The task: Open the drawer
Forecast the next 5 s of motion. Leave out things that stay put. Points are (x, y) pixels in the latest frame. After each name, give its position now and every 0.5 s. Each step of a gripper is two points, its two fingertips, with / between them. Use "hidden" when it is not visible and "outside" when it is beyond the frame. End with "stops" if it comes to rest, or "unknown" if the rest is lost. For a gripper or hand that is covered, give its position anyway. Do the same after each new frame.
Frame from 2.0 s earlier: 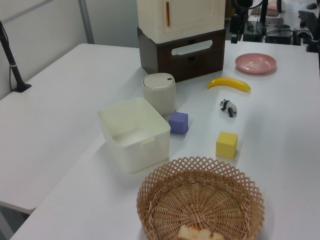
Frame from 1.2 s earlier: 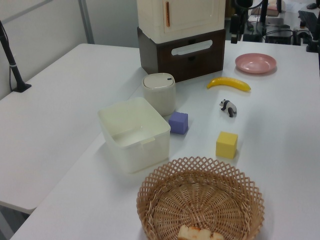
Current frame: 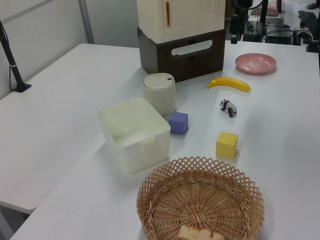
gripper: (240, 34)/(234, 43) (238, 33)/(231, 42) (237, 30)/(229, 39) (229, 30)/(219, 38) (225, 29)/(216, 38) (225, 31)/(216, 41) (218, 35)/(216, 48) (214, 43)/(216, 56) (206, 50)/(206, 63) (206, 48)/(206, 62) (203, 38)/(204, 52)

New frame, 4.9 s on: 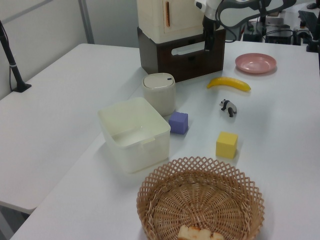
brown drawer with white handle: (188, 45) (188, 45) (188, 45) (188, 45) (188, 45) (188, 45) (189, 45) (191, 47) (195, 50) (198, 52) (199, 54)
gripper: (204, 38)/(205, 52) (199, 35)/(204, 50) (198, 35)/(204, 50) (195, 46)/(201, 59) (192, 52)/(197, 64) (193, 54)/(194, 58) (193, 53)/(194, 56) (196, 55)/(197, 57) (202, 58)/(203, 60) (206, 61)/(208, 63) (208, 65)/(209, 68)

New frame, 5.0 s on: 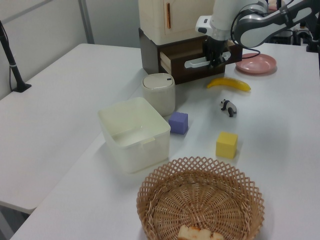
gripper: (208, 66)/(209, 68) (208, 71)/(210, 75) (205, 69)/(213, 79) (209, 63)/(213, 79) (213, 68)/(207, 81) (232, 44)/(223, 53) (237, 34)/(229, 41) (237, 39)/(229, 47) (236, 40)/(228, 49) (235, 43)/(228, 52) (235, 44)/(228, 53)

